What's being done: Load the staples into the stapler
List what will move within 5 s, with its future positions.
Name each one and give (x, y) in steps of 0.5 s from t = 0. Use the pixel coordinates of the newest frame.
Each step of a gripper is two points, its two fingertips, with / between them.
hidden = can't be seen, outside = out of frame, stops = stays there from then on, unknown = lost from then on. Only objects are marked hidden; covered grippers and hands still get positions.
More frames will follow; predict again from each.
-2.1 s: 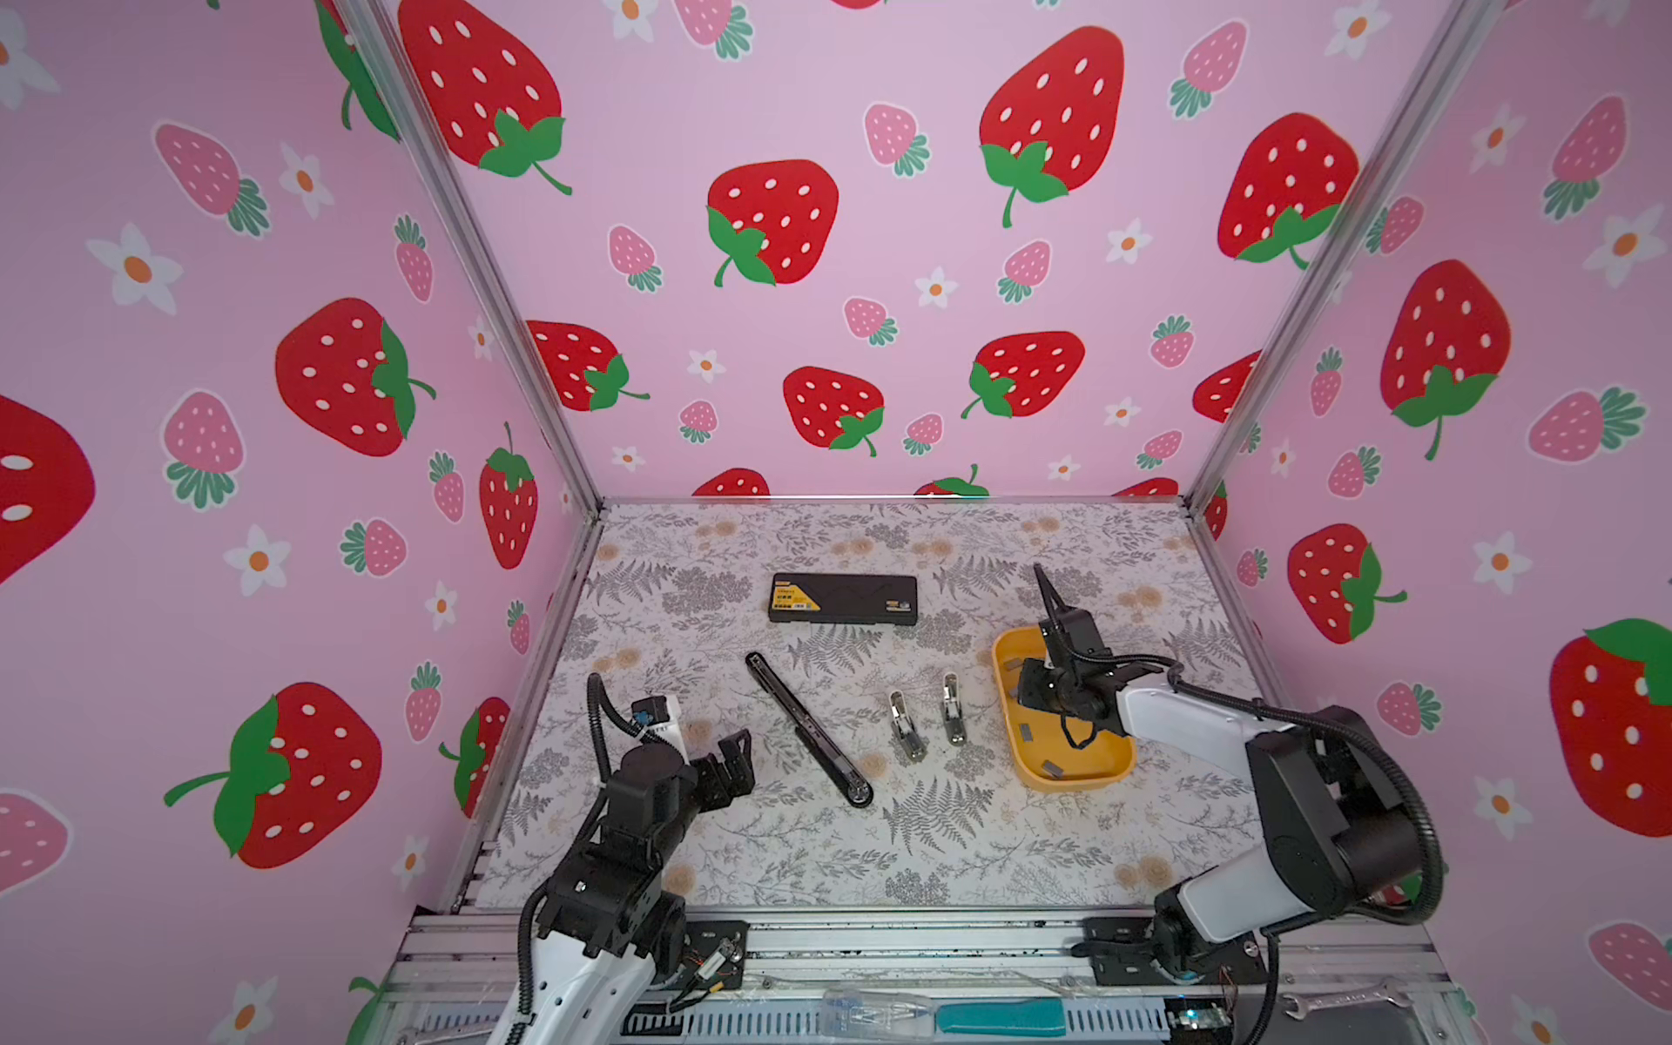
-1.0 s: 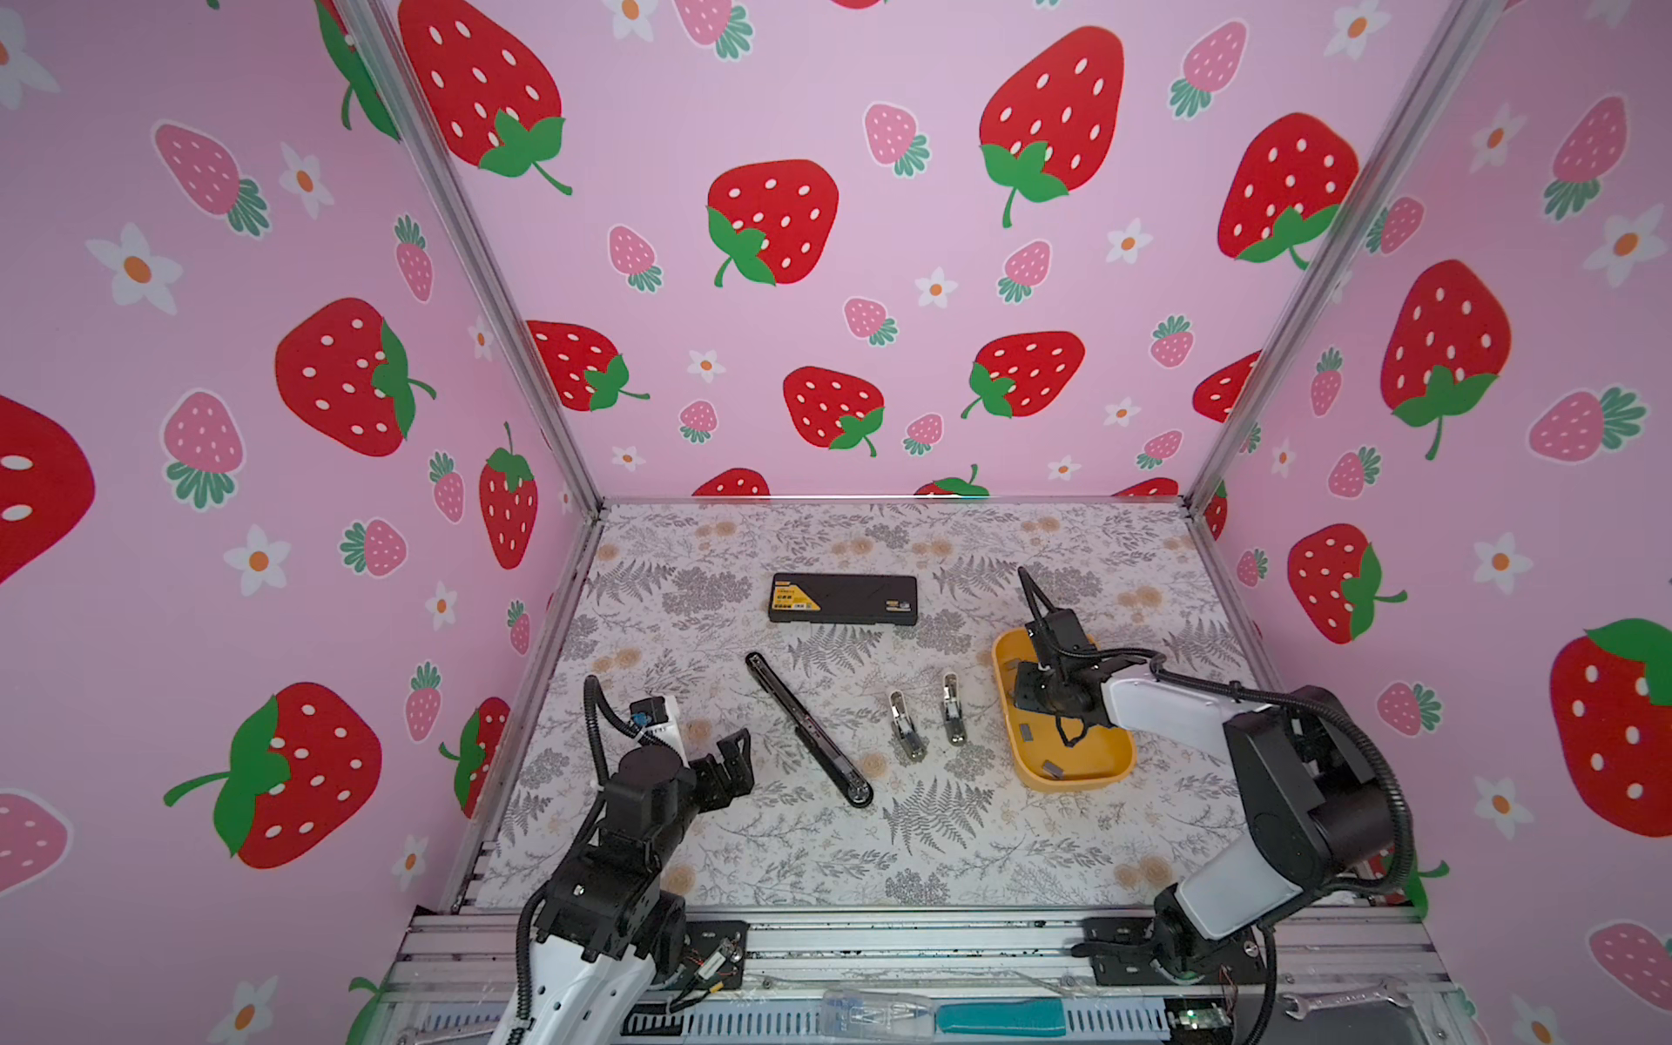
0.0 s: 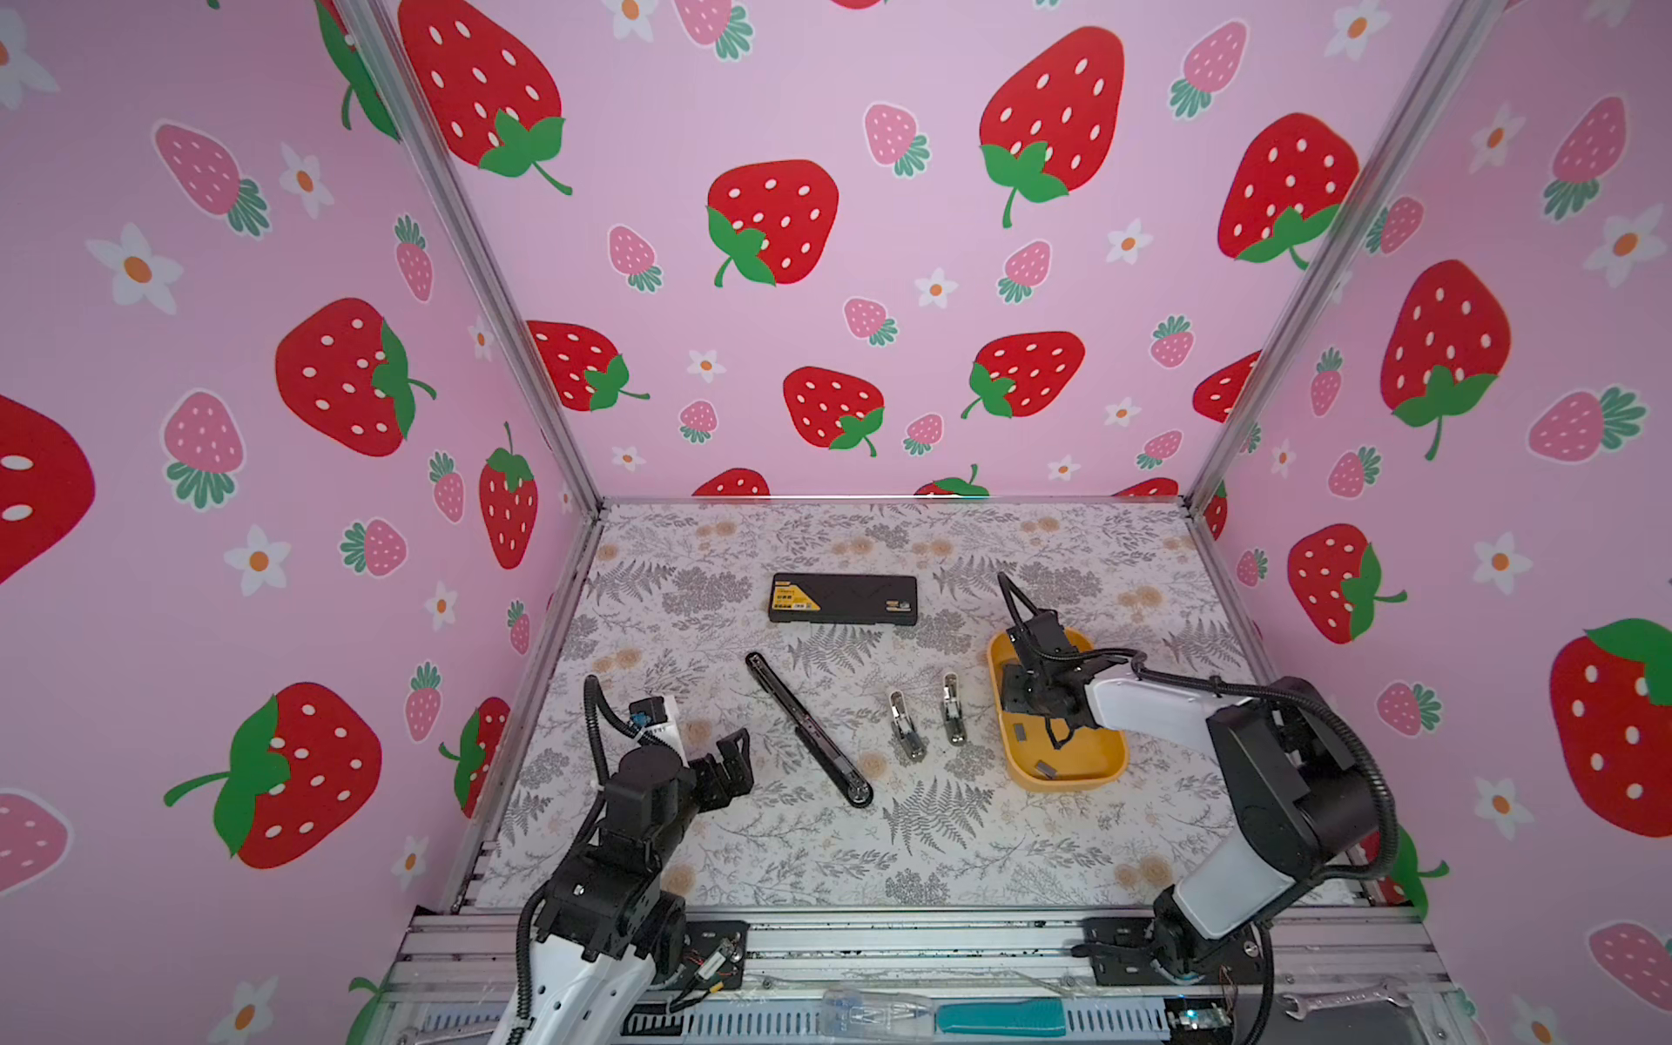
robot's right gripper: (1009, 688)/(1045, 694) (1023, 696)/(1045, 699) (1021, 692)/(1032, 694) (1020, 690)/(1028, 691) (1022, 691)/(1027, 691) (995, 656)/(1000, 656) (929, 683)/(934, 681) (918, 706)/(923, 703) (910, 717)/(914, 715) stops

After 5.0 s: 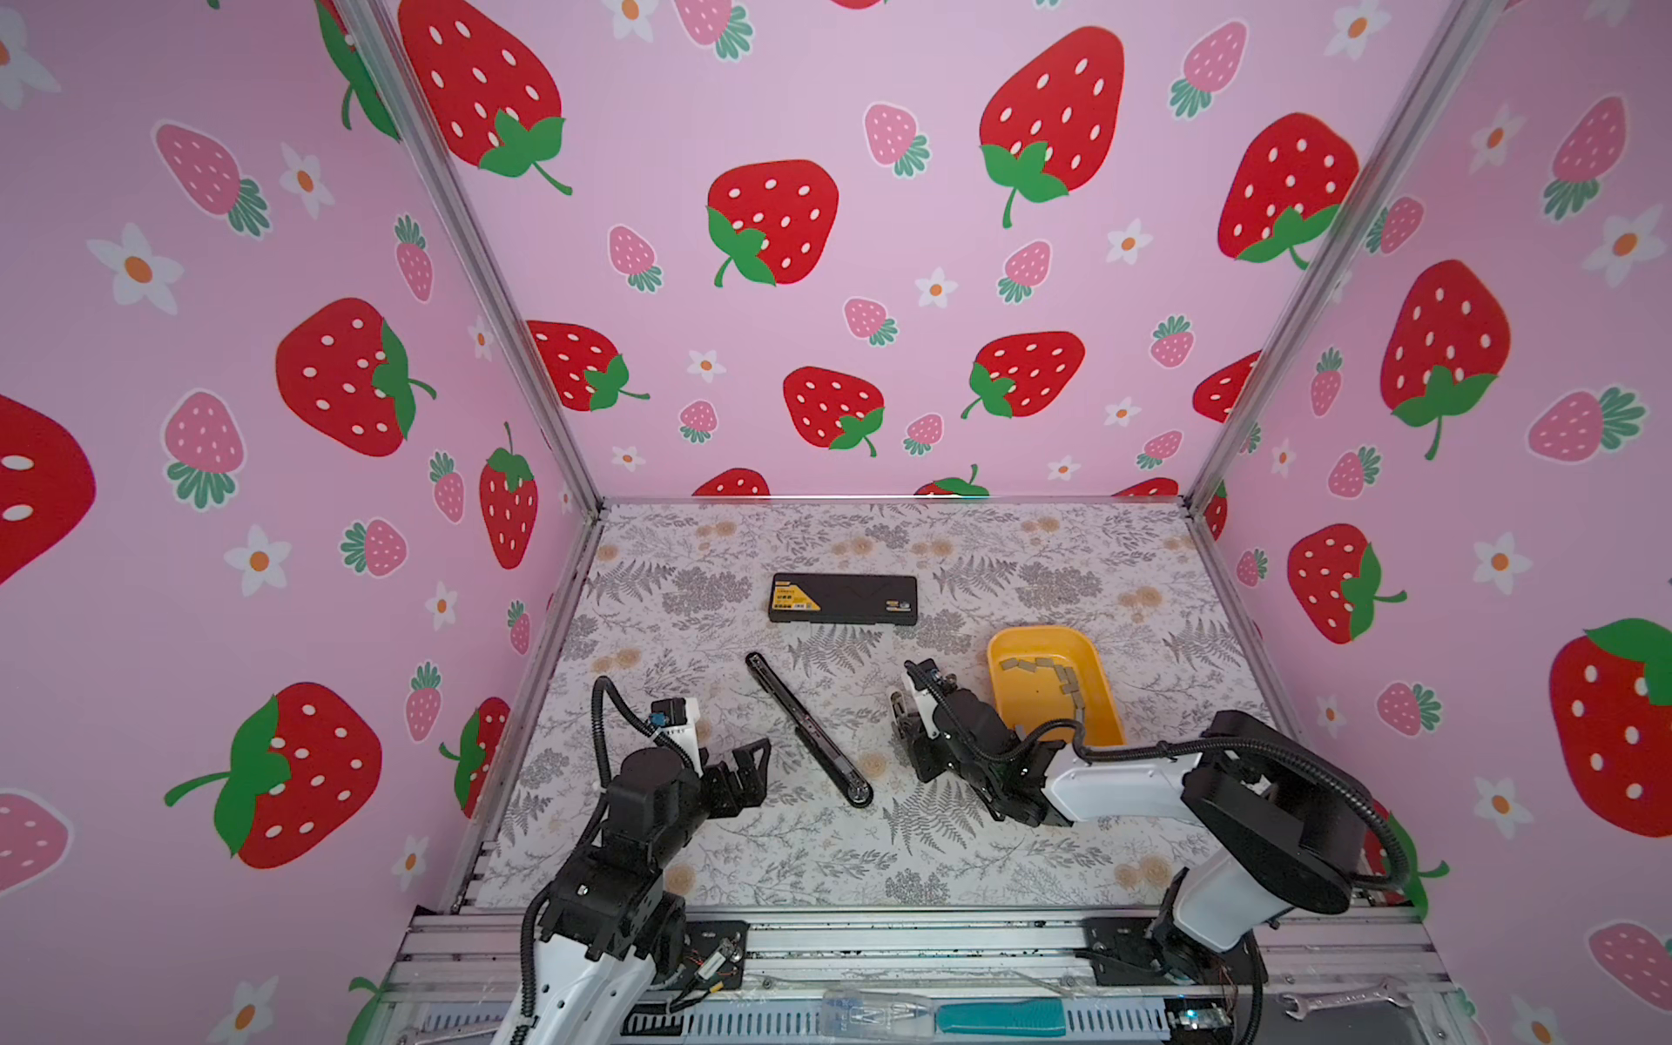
robot's right gripper: (902, 722)/(907, 720) (902, 725)/(907, 722) (903, 727)/(907, 725) (905, 731)/(910, 729) (906, 738)/(915, 734) (911, 729)/(925, 723) (1006, 636)/(1027, 636) (1060, 686)/(1074, 688) stops

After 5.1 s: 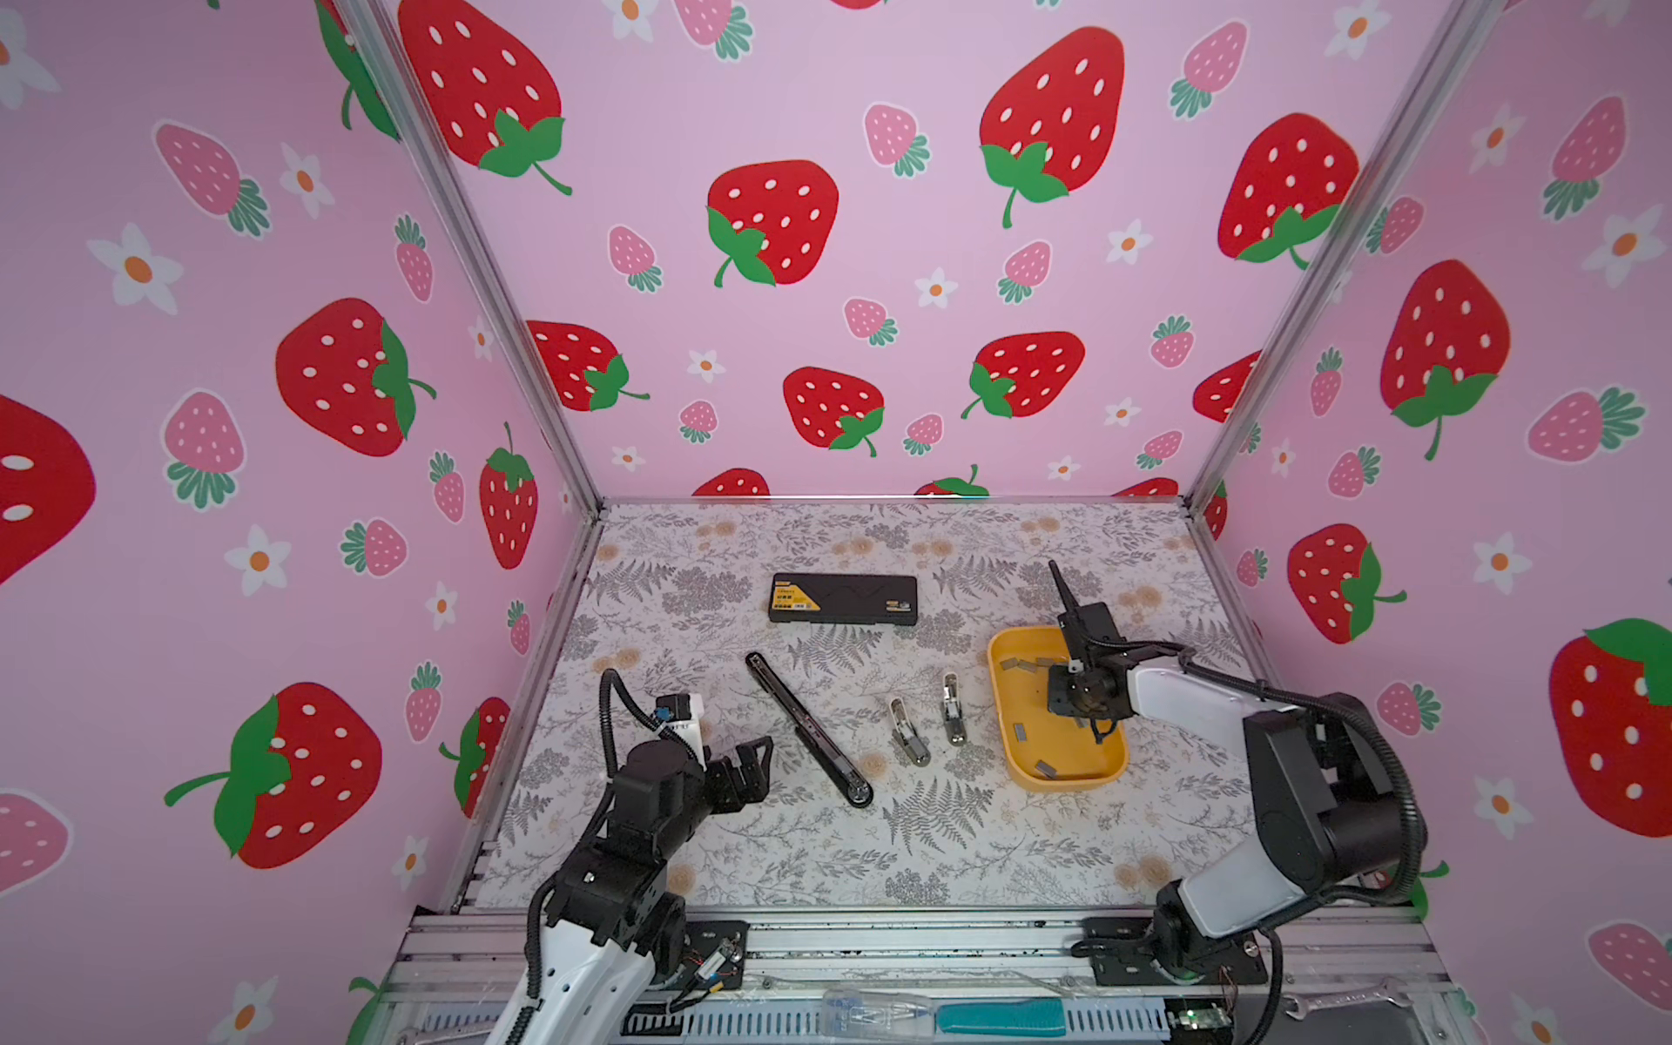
robot's right gripper: (1064, 697)/(1078, 699) (1067, 706)/(1085, 710) (1046, 702)/(1057, 704) (1039, 688)/(1054, 691) (1041, 696)/(1053, 698) (1044, 695)/(1054, 696) (1044, 695)/(1052, 695) (1044, 676)/(1051, 677) (1012, 663)/(1018, 663) (945, 692)/(951, 691) (952, 707)/(958, 707)

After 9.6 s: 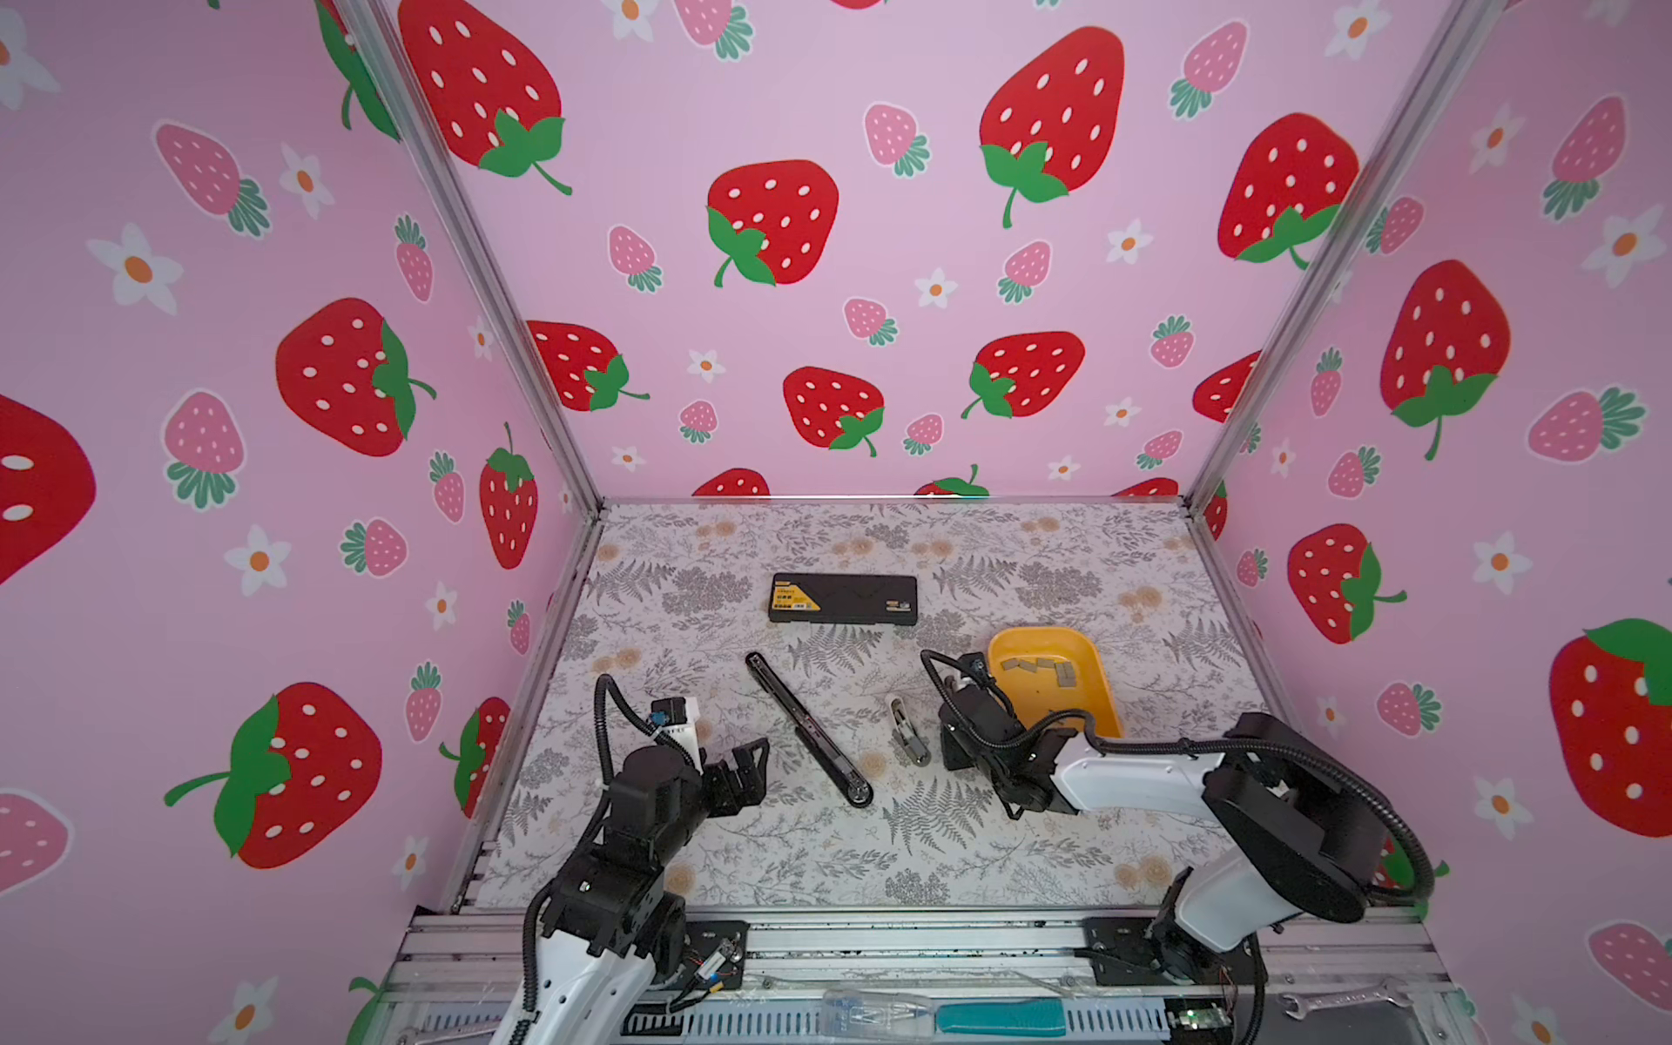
robot's left gripper: (707, 751)/(765, 744) (707, 751)/(765, 744) (707, 750)/(765, 744) (707, 749)/(765, 743) (707, 749)/(765, 743) (697, 751)/(754, 737) (686, 745)/(736, 712) (704, 736)/(758, 710) (719, 724)/(772, 702) (736, 739)/(785, 713) (742, 722)/(789, 695)
robot's right gripper: (950, 720)/(964, 719) (950, 712)/(975, 710) (979, 718)/(1003, 718) (962, 700)/(981, 699) (961, 718)/(977, 717) (951, 705)/(971, 702) (862, 781)/(890, 757) (853, 803)/(878, 780) (849, 782)/(860, 773) (847, 783)/(854, 778) (844, 793)/(851, 789)

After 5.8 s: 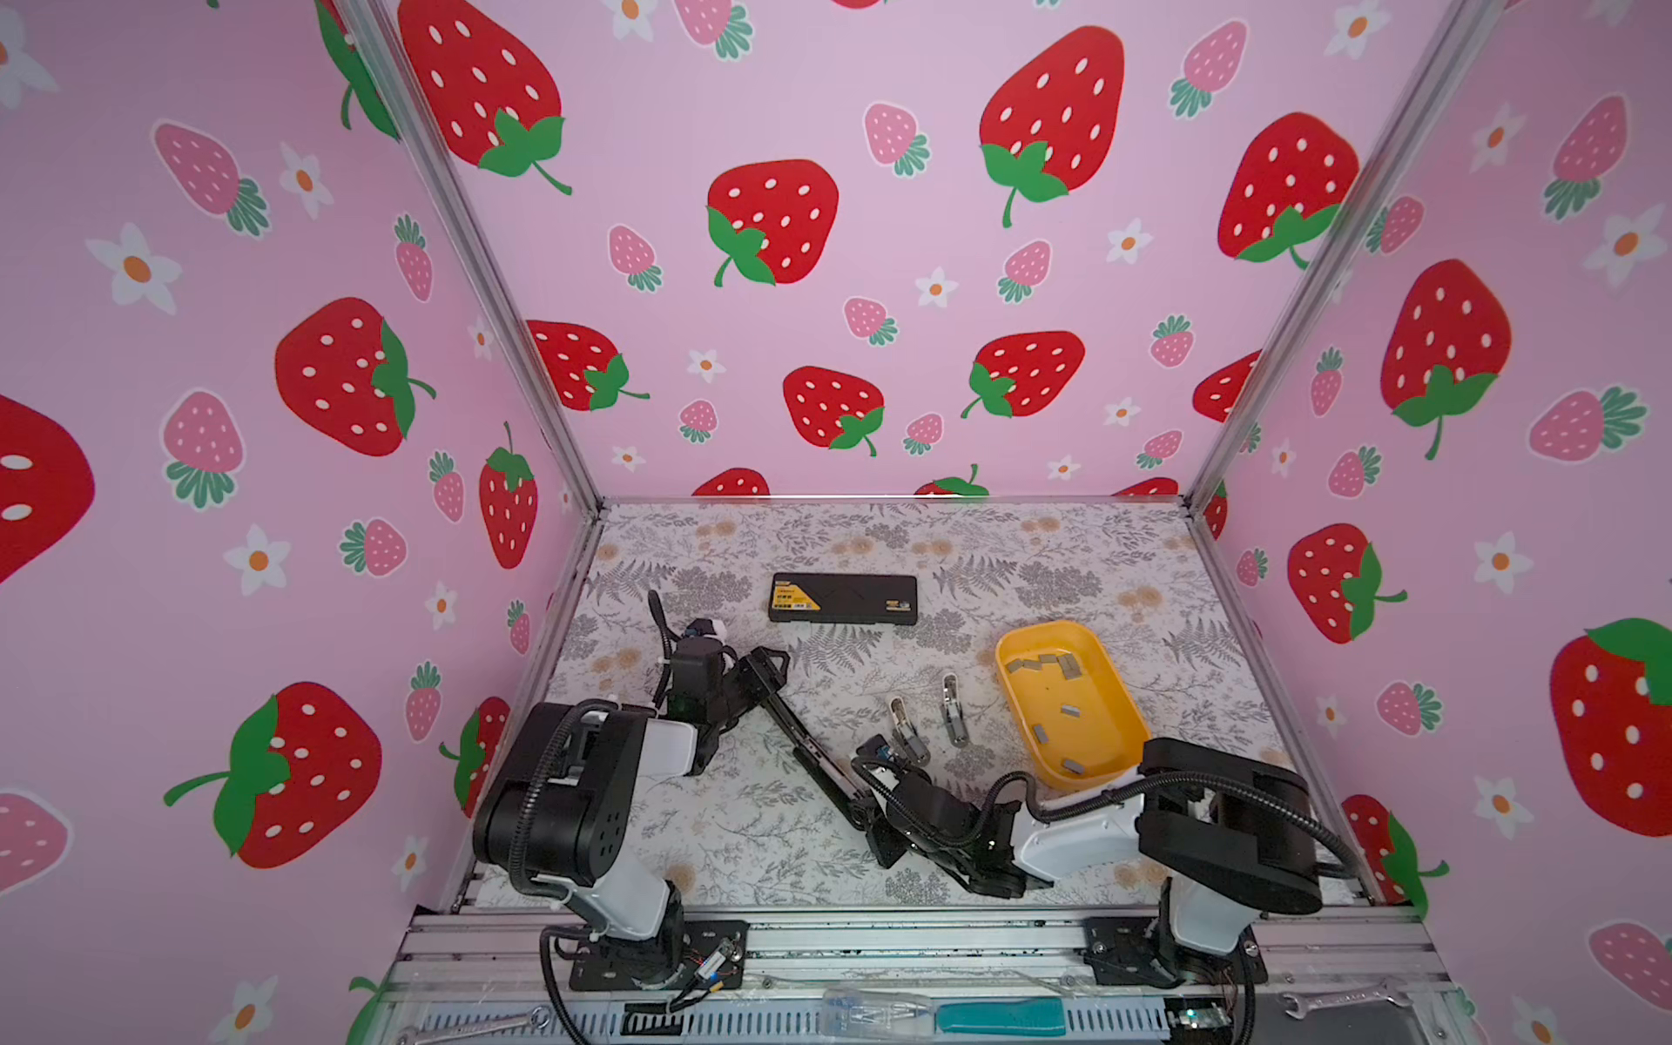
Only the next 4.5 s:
long black stapler: (807, 745) (812, 761) (817, 777) (822, 795) (834, 808) stops
robot's left gripper: (759, 677)/(788, 658) (774, 679)/(795, 671) (779, 677)/(796, 674) (782, 696)/(802, 700) (807, 713)/(835, 725) (813, 728)/(848, 748) (812, 730)/(851, 752) (803, 728)/(854, 754) (796, 725)/(848, 744) (778, 715)/(833, 719)

